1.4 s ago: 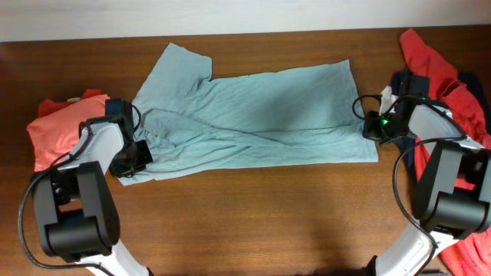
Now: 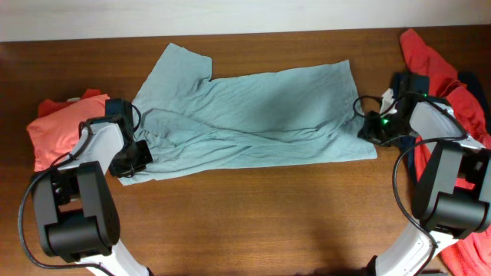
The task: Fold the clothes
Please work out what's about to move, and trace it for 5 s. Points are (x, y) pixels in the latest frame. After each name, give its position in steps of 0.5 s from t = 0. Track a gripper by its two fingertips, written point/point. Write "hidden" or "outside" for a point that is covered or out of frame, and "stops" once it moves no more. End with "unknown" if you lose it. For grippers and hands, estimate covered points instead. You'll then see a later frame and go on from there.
light blue t-shirt: (244, 120) (246, 127) (247, 140) (247, 145) stops
robot's left gripper: (134, 174)/(138, 172) (134, 174)/(138, 172) (131, 191)/(135, 190) (134, 193)/(137, 192) (186, 136)/(196, 138) (259, 157)/(266, 168) (277, 159)/(281, 170) (276, 167)/(278, 173) (277, 154)/(278, 155) (255, 133)/(263, 147) (224, 154)/(233, 161)
robot's right gripper: (358, 136)/(366, 139) (360, 155)/(366, 157) (374, 184)/(381, 186) stops

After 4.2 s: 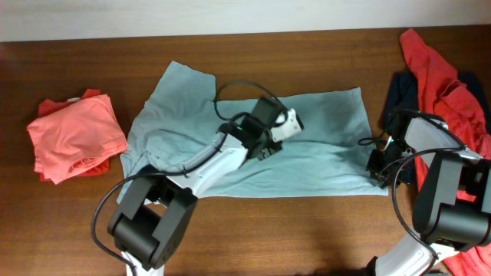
light blue t-shirt: (247, 145) (247, 145) (247, 145) (247, 145) (247, 145) (247, 145) (244, 151) (241, 157) stops
robot's left gripper: (270, 129)/(274, 138) (244, 148)/(250, 157) (208, 157)/(218, 162) (182, 155)/(193, 158) (186, 160)/(197, 161) (163, 164)/(174, 164) (153, 184)/(164, 181) (143, 198)/(153, 192) (134, 184)/(153, 176) (126, 125)/(152, 119) (142, 89)/(164, 87)
robot's right gripper: (374, 185)/(382, 188) (374, 185)/(382, 188) (374, 186)/(382, 189) (374, 188)/(382, 191) (374, 188)/(382, 191) (374, 188)/(382, 191) (373, 193)/(381, 196) (371, 200)/(378, 203) (375, 195)/(383, 199) (381, 165)/(397, 172) (379, 166)/(395, 172)

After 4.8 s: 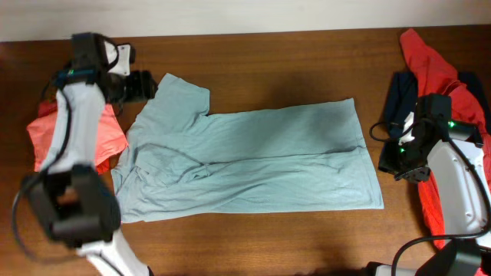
light blue t-shirt: (240, 159) (240, 159) (240, 159) (240, 159) (240, 159) (240, 159) (240, 159) (240, 159) (242, 162) (245, 165) (246, 173)
robot's left gripper: (133, 90)/(157, 87) (147, 99)/(168, 97) (164, 104)/(165, 104) (156, 102)/(156, 102) (161, 102)/(161, 102) (161, 102)/(161, 102) (161, 103)/(161, 102) (161, 103)/(161, 103) (151, 94)/(151, 94) (144, 117)/(144, 117) (141, 135)/(141, 135)
robot's right gripper: (379, 166)/(396, 172) (379, 166)/(395, 172) (378, 157)/(395, 162) (365, 105)/(381, 108) (346, 106)/(361, 109) (346, 99)/(358, 101) (342, 99)/(352, 101) (349, 103)/(349, 104) (363, 105)/(363, 105) (369, 127)/(370, 127) (371, 139)/(373, 139)

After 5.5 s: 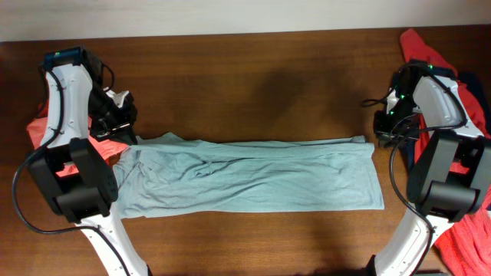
robot's left gripper: (137, 144)/(137, 144) (136, 144)/(136, 144) (139, 143)/(139, 143) (139, 144)/(139, 144) (139, 143)/(139, 143) (139, 143)/(139, 143) (139, 143)/(139, 143) (139, 144)/(139, 144) (136, 145)/(136, 145) (140, 178)/(140, 178) (145, 185)/(145, 185)
robot's right gripper: (379, 146)/(384, 147) (370, 143)/(379, 145) (365, 142)/(375, 144) (365, 143)/(373, 145) (370, 144)/(377, 145) (369, 148)/(375, 149) (370, 152)/(371, 152) (373, 168)/(373, 169) (376, 181)/(376, 181) stops

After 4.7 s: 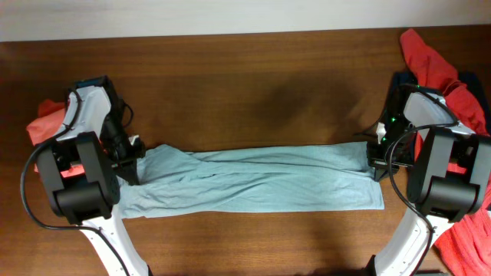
light blue t-shirt: (248, 180) (248, 180) (252, 183) (252, 183) (252, 183) (252, 183) (252, 183) (258, 183) (262, 182) (260, 181) (249, 181)
robot's left gripper: (138, 187)/(138, 187) (145, 181)/(145, 181) (133, 208)/(133, 208) (131, 201)/(133, 201) (135, 184)/(137, 183) (134, 170)/(137, 169) stops
robot's right gripper: (375, 180)/(376, 180) (375, 180)/(376, 180) (375, 180)/(376, 180) (371, 179)/(380, 180) (369, 171)/(386, 179) (363, 160)/(381, 171) (356, 166)/(368, 173) (346, 176)/(347, 176) (387, 162)/(387, 162) (343, 164)/(344, 164) (287, 163)/(287, 163)

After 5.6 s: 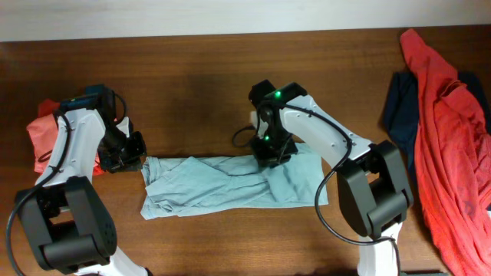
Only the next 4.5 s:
light blue t-shirt: (236, 181) (236, 181) (236, 181) (236, 181) (236, 181) (236, 181) (236, 181) (237, 181) (232, 180) (199, 175)
robot's left gripper: (138, 169)/(141, 168) (138, 169)/(141, 168) (138, 169)/(141, 168) (138, 169)/(141, 168) (138, 170)/(141, 168) (137, 173)/(143, 170) (133, 179)/(152, 172) (143, 194)/(161, 189) (159, 193)/(160, 192) (115, 167)/(115, 167)
robot's right gripper: (257, 172)/(268, 168) (257, 177)/(271, 171) (263, 169)/(277, 162) (291, 154)/(302, 152) (271, 172)/(281, 167) (253, 183)/(261, 179) (300, 148)/(316, 144) (316, 144)/(332, 142) stops

